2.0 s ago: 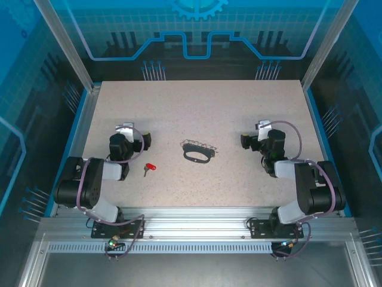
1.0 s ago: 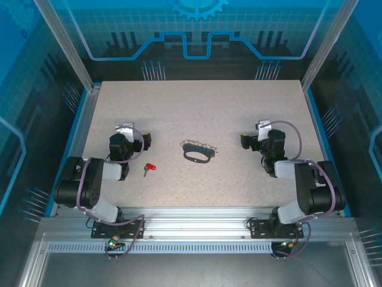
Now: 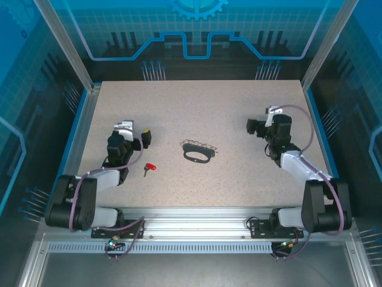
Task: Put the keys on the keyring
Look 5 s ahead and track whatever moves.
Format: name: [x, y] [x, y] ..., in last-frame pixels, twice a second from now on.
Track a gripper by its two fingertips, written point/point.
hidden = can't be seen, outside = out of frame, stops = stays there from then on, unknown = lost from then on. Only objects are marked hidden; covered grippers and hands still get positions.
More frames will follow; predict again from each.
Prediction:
robot's left gripper: [126, 129]/[146, 130] [123, 121]/[144, 118] [140, 143]/[160, 140] [143, 145]/[164, 141] [150, 143]/[169, 139] [152, 142]/[171, 137] [153, 140]/[172, 135] stops
robot's right gripper: [252, 121]/[273, 122] [239, 129]/[256, 132] [219, 157]/[234, 155] [216, 159]/[230, 158] [209, 160]/[218, 159] [208, 155]/[214, 153] [209, 156]/[214, 155] [210, 157]/[215, 155] [210, 156]/[215, 154] [212, 154]/[215, 153] [213, 154]/[216, 153]

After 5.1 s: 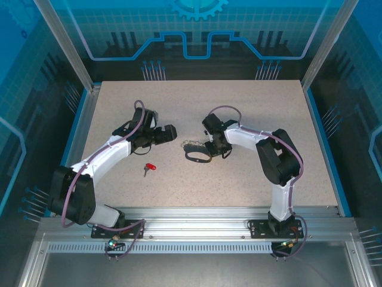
metal key holder with rings: [199, 151] [201, 151] [203, 152] [202, 143] [199, 133] [197, 122] [200, 111] [203, 102] [203, 98] [204, 96] [206, 95]
robot's left gripper: [155, 139]/[173, 134] [155, 139]/[174, 134] [156, 140]/[174, 134] [156, 140]/[174, 134] [159, 133]/[177, 127] [173, 106]/[184, 101] [184, 79]/[188, 76] [199, 77]/[201, 75] [203, 71]/[204, 69] [206, 73]/[206, 71] [206, 72]/[206, 72]
robot's right gripper: [214, 154]/[217, 152] [215, 153]/[219, 152] [218, 154]/[222, 153] [221, 154]/[223, 153] [216, 143]/[216, 143] [205, 104]/[205, 104] [208, 87]/[208, 87] [208, 78]/[208, 78] [208, 72]/[208, 72] stops

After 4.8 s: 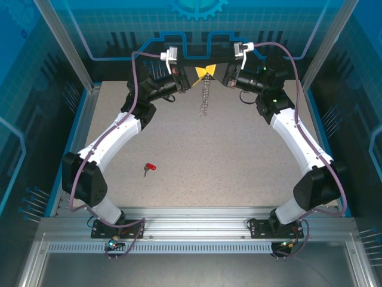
metal key holder with rings: [205, 96] [208, 93] [209, 93] [209, 94] [208, 92] [208, 92] [209, 92] [211, 92] [211, 91] [208, 88] [205, 85]
robot's left gripper: [206, 72]/[206, 72] [205, 71]/[205, 71] [206, 78]/[206, 78] [207, 74]/[207, 74] [207, 72]/[207, 72] [207, 72]/[207, 73] [208, 71]/[208, 71] [195, 56]/[204, 64] [170, 39]/[184, 47] [188, 54]/[198, 61] [189, 51]/[189, 51]
robot's right gripper: [207, 70]/[207, 70] [207, 68]/[208, 69] [224, 61]/[226, 65] [222, 72]/[225, 73] [221, 74]/[222, 74] [214, 71]/[215, 70] [212, 70]/[212, 70] [215, 71]/[215, 71] [217, 68]/[217, 68] [217, 64]/[217, 64] [213, 61]/[213, 61]

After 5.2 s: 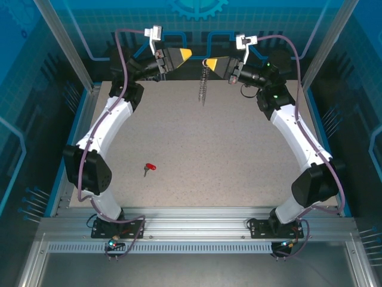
metal key holder with rings: [204, 84] [203, 81] [201, 83] [205, 83] [201, 84] [194, 86] [187, 88] [165, 79] [159, 78] [155, 76] [150, 71]
robot's left gripper: [191, 52]/[191, 52] [196, 59]/[197, 60] [198, 62]/[199, 63] [201, 63]/[201, 63] [201, 64]/[201, 64] [197, 70]/[197, 70] [184, 71]/[184, 71] [161, 62]/[161, 62] [148, 57]/[148, 57] [143, 54]/[143, 54] [141, 53]/[141, 53]
robot's right gripper: [208, 62]/[208, 62] [205, 61]/[205, 61] [202, 60]/[202, 60] [202, 60]/[202, 60] [205, 60]/[205, 59] [237, 61]/[240, 63] [201, 129]/[208, 130] [168, 161]/[176, 158] [148, 163]/[154, 160] [146, 166]/[151, 163] [144, 168]/[148, 166]

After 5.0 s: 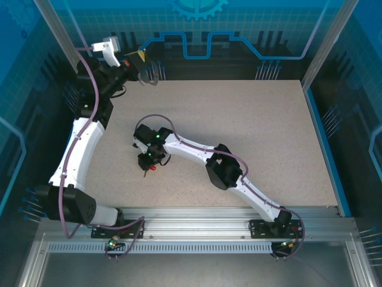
metal key holder with rings: [150, 71] [152, 73] [161, 74] [177, 78] [193, 82] [210, 88] [219, 93] [218, 94] [217, 94] [222, 97] [223, 95]
key with red tag: [149, 169] [152, 167] [171, 148] [197, 117] [224, 87] [227, 78] [224, 77] [229, 77] [232, 77] [228, 80] [229, 80]
robot's left gripper: [141, 53]/[141, 53] [142, 53]/[142, 53] [145, 56]/[145, 56] [162, 63]/[162, 63] [188, 66]/[188, 66] [210, 68]/[210, 68] [219, 75]/[219, 75] [218, 75]/[218, 75] [219, 75]/[219, 75] stops
robot's right gripper: [144, 168]/[148, 166] [147, 166]/[147, 166] [176, 135]/[176, 135] [209, 104]/[209, 104] [233, 79]/[233, 79] [235, 64]/[235, 64] [229, 68]/[229, 68] [237, 70]/[237, 70] [236, 70]/[236, 70] [229, 72]/[229, 72] [229, 71]/[229, 71]

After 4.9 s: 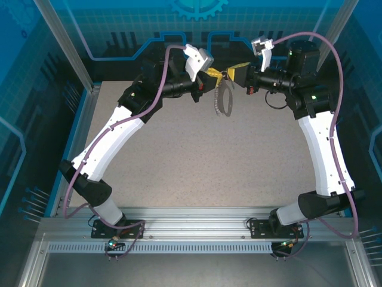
metal key holder with rings: [223, 96] [220, 92] [221, 92] [222, 92] [222, 91] [223, 90] [225, 88] [225, 87] [225, 85] [223, 86] [219, 87]
robot's left gripper: [221, 76]/[221, 76] [221, 76]/[221, 76] [221, 76]/[222, 76] [221, 75]/[221, 75] [222, 74]/[222, 74] [223, 73]/[223, 73] [225, 69]/[225, 69] stops
robot's right gripper: [229, 71]/[229, 71] [232, 71]/[232, 71] [227, 72]/[227, 72] [229, 72]/[229, 72] [229, 74]/[229, 74] [229, 75]/[229, 75] [238, 77]/[241, 76] [244, 65]/[247, 64] [232, 64]/[234, 62] [228, 67]/[229, 65] [227, 66]/[227, 66]

